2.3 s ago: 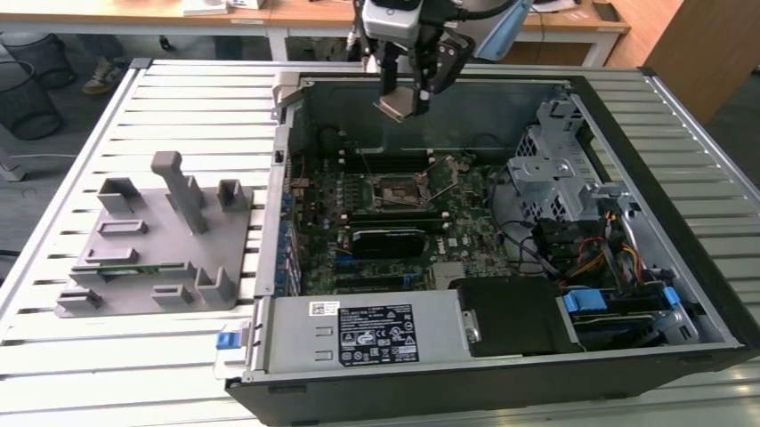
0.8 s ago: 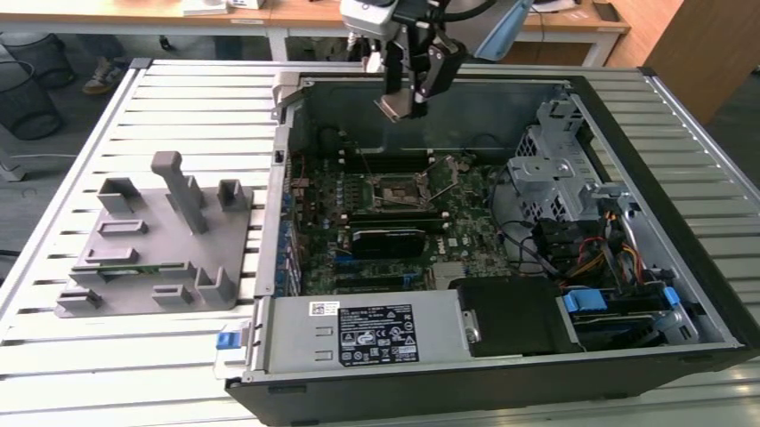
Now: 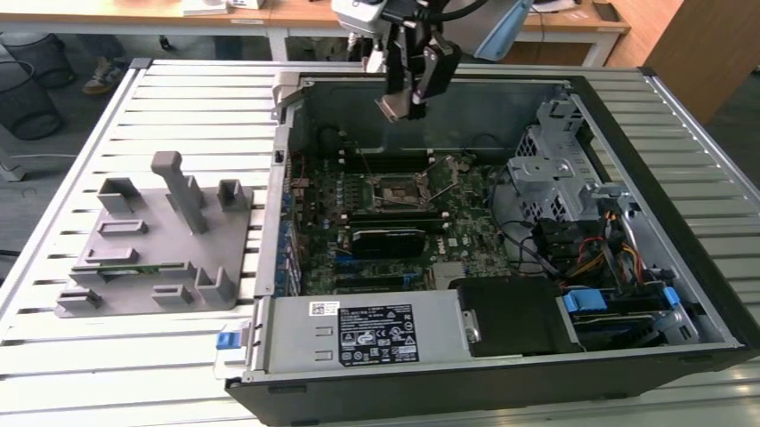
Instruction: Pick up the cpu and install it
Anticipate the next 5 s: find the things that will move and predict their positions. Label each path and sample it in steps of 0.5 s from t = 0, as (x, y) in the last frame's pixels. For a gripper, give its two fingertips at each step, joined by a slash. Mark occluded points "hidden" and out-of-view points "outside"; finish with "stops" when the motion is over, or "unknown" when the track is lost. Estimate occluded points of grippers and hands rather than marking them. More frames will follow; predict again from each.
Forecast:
square silver CPU: (400, 106) (400, 106) (401, 106) (402, 107) (402, 108) (403, 109) (403, 111) (402, 114) (402, 119) (401, 123) (401, 127)
gripper: (413, 123)/(396, 102) (412, 124)/(397, 103) (411, 125)/(398, 103) (409, 126)/(400, 103) (408, 127)/(401, 104) (407, 126)/(400, 103) (405, 129)/(399, 107) (405, 134)/(399, 112) (405, 138)/(400, 116) (405, 142)/(399, 120) (404, 146)/(399, 124)

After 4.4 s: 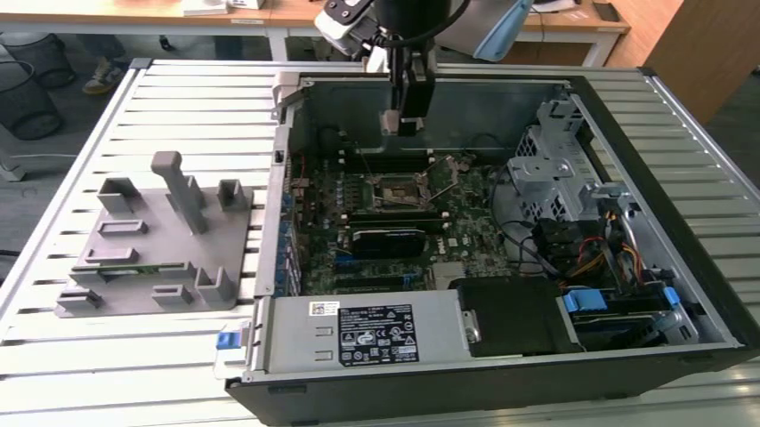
square silver CPU: (401, 122) (401, 126) (401, 130) (401, 133) (402, 134) (402, 136) (403, 137) (403, 138) stops
gripper: (405, 141)/(399, 119) (404, 145)/(399, 123) (404, 149)/(398, 127) (405, 152)/(399, 130) (406, 154)/(400, 132) (406, 155)/(400, 133) (406, 156)/(400, 134) stops

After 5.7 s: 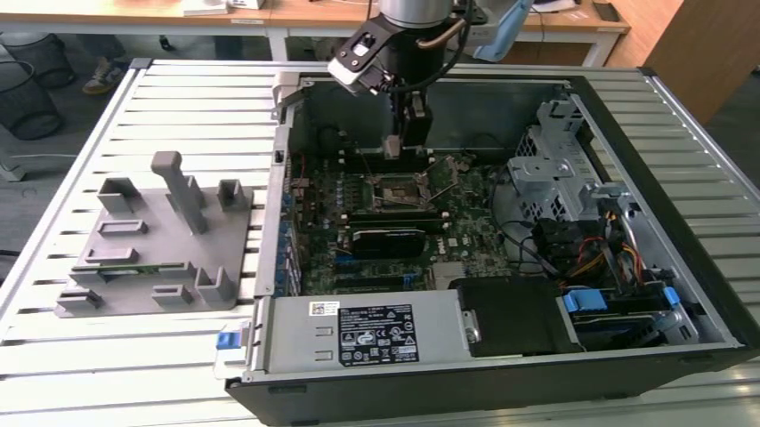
square silver CPU: (404, 146) (404, 149) (404, 152) (403, 154) (402, 156) (402, 158) (401, 160) (401, 162) stops
gripper: (406, 164)/(400, 143) (405, 167)/(400, 147) (405, 170)/(399, 149) (405, 173)/(399, 152) (404, 174)/(399, 153) (404, 176)/(399, 155) (404, 178)/(399, 157) stops

